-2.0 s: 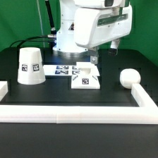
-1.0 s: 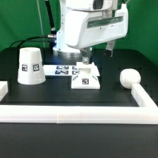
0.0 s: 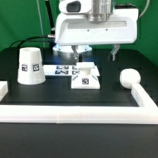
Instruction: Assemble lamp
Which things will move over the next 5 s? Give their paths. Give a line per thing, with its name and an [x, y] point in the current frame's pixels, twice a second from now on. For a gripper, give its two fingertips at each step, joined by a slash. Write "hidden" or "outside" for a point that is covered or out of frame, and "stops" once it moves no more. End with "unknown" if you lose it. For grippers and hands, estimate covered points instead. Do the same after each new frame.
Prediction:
white square lamp base: [85, 77] [85, 77] [85, 77] [85, 77] [85, 77] [85, 77] [86, 77] [86, 77] [94, 84] [101, 90] [112, 95]
gripper: [82, 61]/[108, 60] [76, 60]/[101, 59] [71, 61]/[95, 60] [72, 62]/[95, 62] [74, 65]/[97, 64] [74, 69]/[97, 68] [77, 69]/[94, 68] [77, 69]/[94, 69] [82, 75]/[101, 74] [90, 81]/[111, 79] [101, 86]/[122, 85]

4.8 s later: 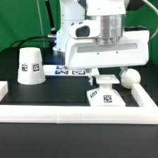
white square lamp base: [106, 93] [120, 97] [124, 98] stops
gripper: [96, 84]/[117, 83] [111, 90]/[133, 88] [113, 91]/[136, 89] [108, 87]/[137, 85] [106, 76]/[132, 74] [115, 70]/[140, 68] [122, 69]/[147, 67] [123, 70]/[147, 68] [123, 72]/[146, 70] [121, 73]/[144, 71] [119, 75]/[142, 73]

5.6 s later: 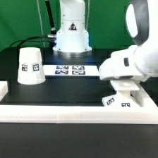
white lamp bulb: [130, 79] [130, 79] [130, 79] [127, 70] [124, 54] [122, 55] [120, 54] [116, 52] [113, 50] [120, 49] [121, 50]
gripper: [116, 80]/[138, 78] [117, 82]/[138, 80] [119, 82]/[137, 81] [115, 73]/[134, 70] [111, 55]/[131, 51] [112, 62]/[132, 58] [108, 59]/[128, 56] [104, 49]/[124, 48] [103, 49]/[123, 48] [109, 45]/[129, 45] [110, 48]/[130, 48]

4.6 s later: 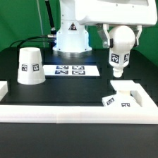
white lamp bulb: [121, 49] [121, 50] [123, 53] [126, 55] [127, 58] [127, 63] [126, 65] [125, 65] [125, 65] [124, 65] [126, 65]
gripper: [111, 46]/[130, 46] [109, 47]/[129, 48] [113, 49]/[133, 51] [116, 51]/[135, 52] [118, 55]/[136, 56] [117, 59]/[135, 60] [119, 62]/[136, 62] [114, 60]/[135, 61] [111, 54]/[134, 55] [114, 51]/[136, 51] [115, 54]/[137, 52]

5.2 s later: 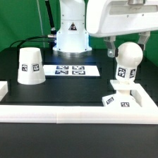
gripper: [115, 55]/[137, 51] [116, 57]/[138, 52] [114, 59]/[136, 54] [117, 62]/[135, 58] [116, 61]/[137, 58] [115, 60]/[141, 60] [116, 59]/[141, 62] [120, 58]/[140, 63] [117, 58]/[144, 63] [117, 60]/[148, 60] [116, 62]/[147, 59]

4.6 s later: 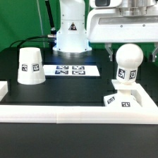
gripper: [117, 60]/[148, 60] [116, 63]/[145, 59] [119, 64]/[141, 58] [124, 65]/[136, 57] [127, 65]/[134, 57] [127, 64]/[133, 58] [120, 64]/[135, 58] [117, 63]/[139, 60] [115, 62]/[140, 61] [115, 60]/[141, 63] [118, 60]/[139, 64]

